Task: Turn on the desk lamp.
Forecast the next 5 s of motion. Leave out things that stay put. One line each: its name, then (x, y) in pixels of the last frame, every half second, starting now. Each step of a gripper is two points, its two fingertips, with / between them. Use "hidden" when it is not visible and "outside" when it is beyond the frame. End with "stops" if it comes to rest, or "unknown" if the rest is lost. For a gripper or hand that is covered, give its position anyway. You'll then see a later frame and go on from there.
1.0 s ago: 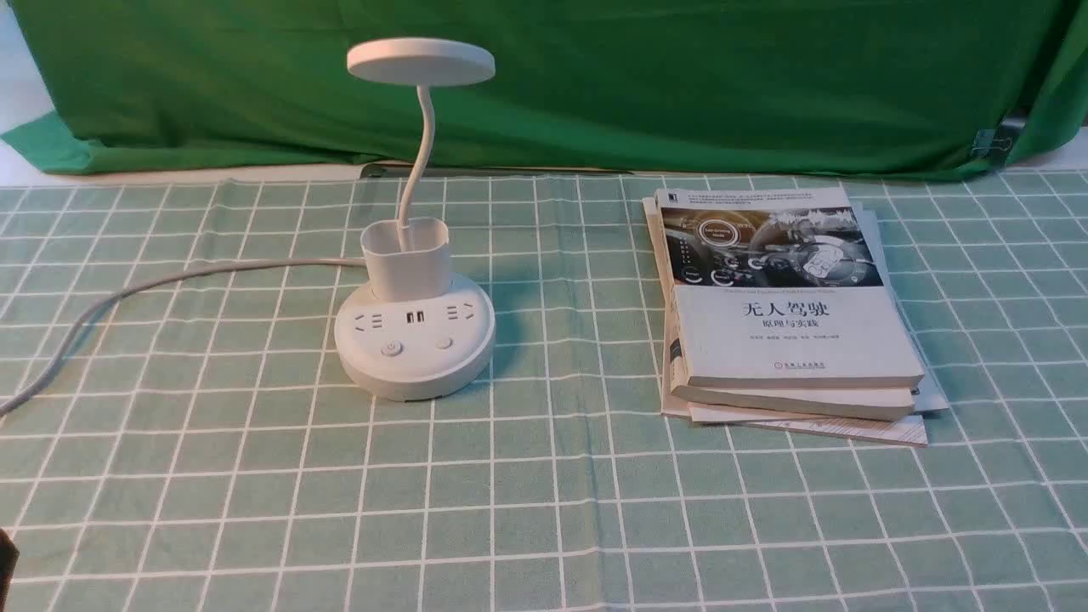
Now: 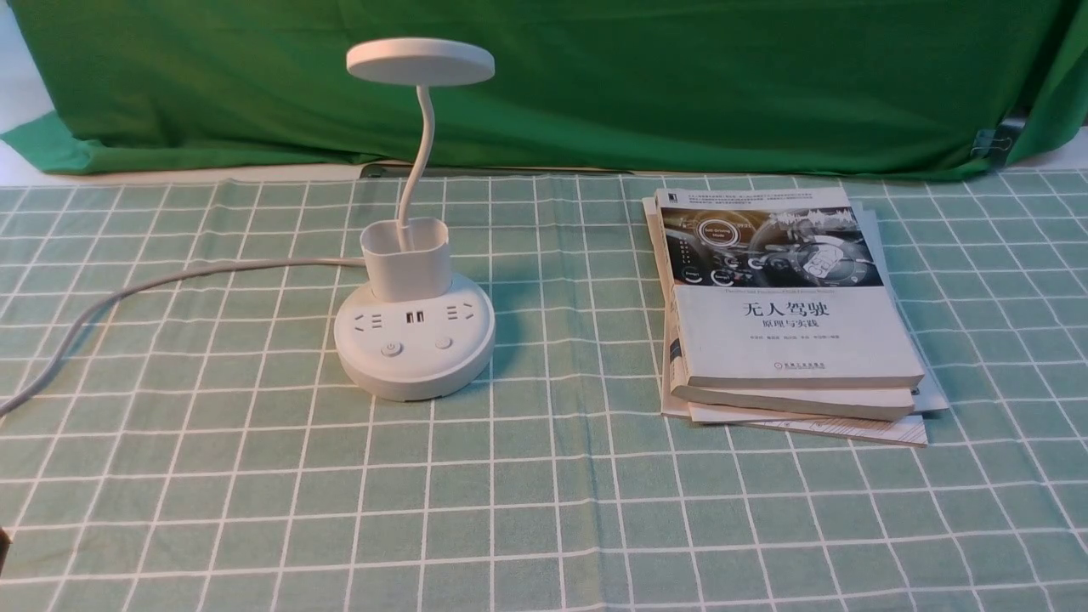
black robot gripper: (7, 539)/(2, 530) outside outside (367, 343)/(360, 338) (419, 344)/(410, 341) (442, 348)/(433, 346) (442, 343)/(433, 341) (419, 341)/(410, 336) (302, 354)/(294, 332) (107, 344)/(90, 305) (40, 429)/(22, 389)

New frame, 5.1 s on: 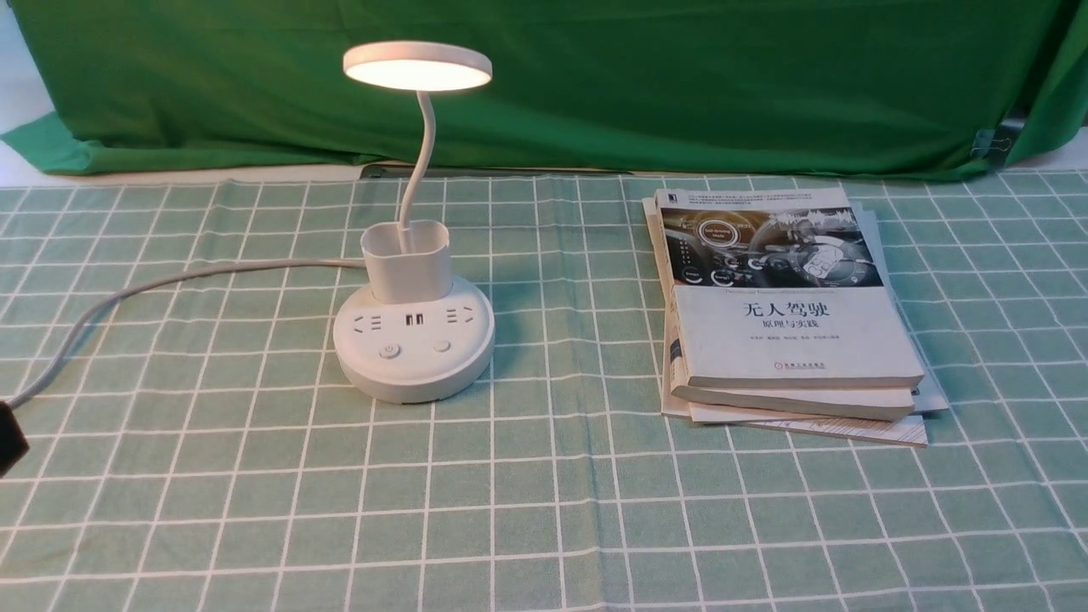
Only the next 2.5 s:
black robot gripper: (27, 445)/(8, 406) (23, 476)/(12, 460) (54, 545)/(39, 526) (67, 563)/(52, 544) stops

